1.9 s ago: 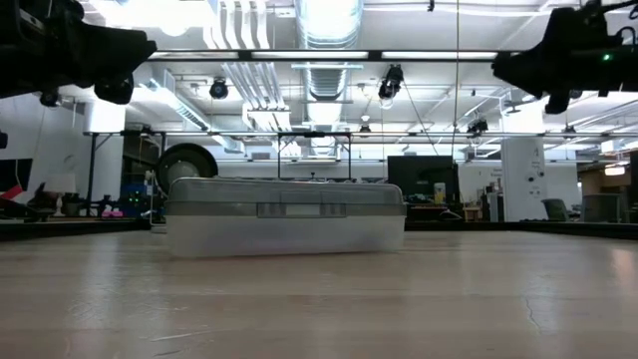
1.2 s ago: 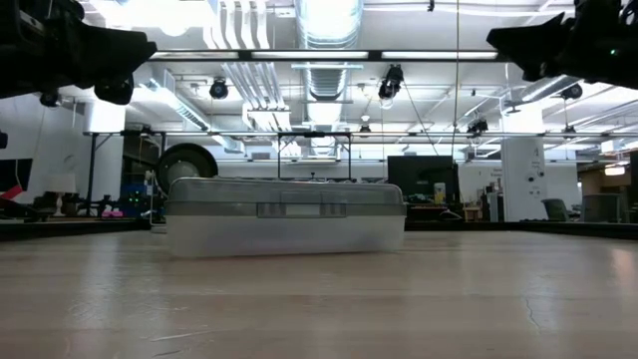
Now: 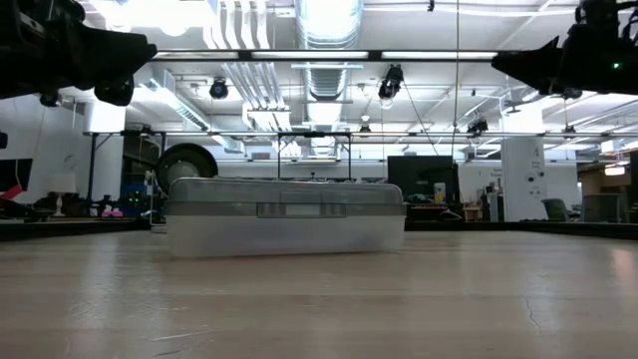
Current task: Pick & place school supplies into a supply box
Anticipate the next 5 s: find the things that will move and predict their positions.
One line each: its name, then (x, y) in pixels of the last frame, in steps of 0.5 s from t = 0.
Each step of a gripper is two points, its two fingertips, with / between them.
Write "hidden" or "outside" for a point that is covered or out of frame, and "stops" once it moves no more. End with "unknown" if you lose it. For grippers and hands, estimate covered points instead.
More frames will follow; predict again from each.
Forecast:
robot's left gripper: (158, 53)/(151, 47) (158, 77)/(151, 72) (156, 93)/(149, 90) (158, 105)/(150, 103) stops
robot's right gripper: (489, 63)/(489, 65) (486, 94)/(485, 94) (486, 106)/(485, 106) (490, 104)/(488, 103) (490, 105)/(488, 103) (490, 105)/(487, 103) (490, 105)/(488, 103) (490, 105)/(487, 103) (490, 105)/(488, 103) (506, 93)/(501, 91) (529, 83)/(522, 81)

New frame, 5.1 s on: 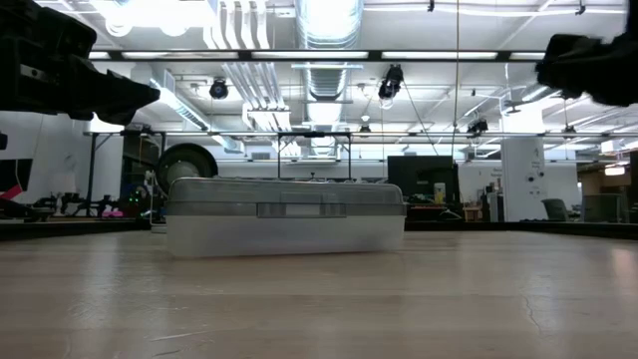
robot's right gripper: (542, 75)/(533, 73) (616, 42)/(600, 41) stops

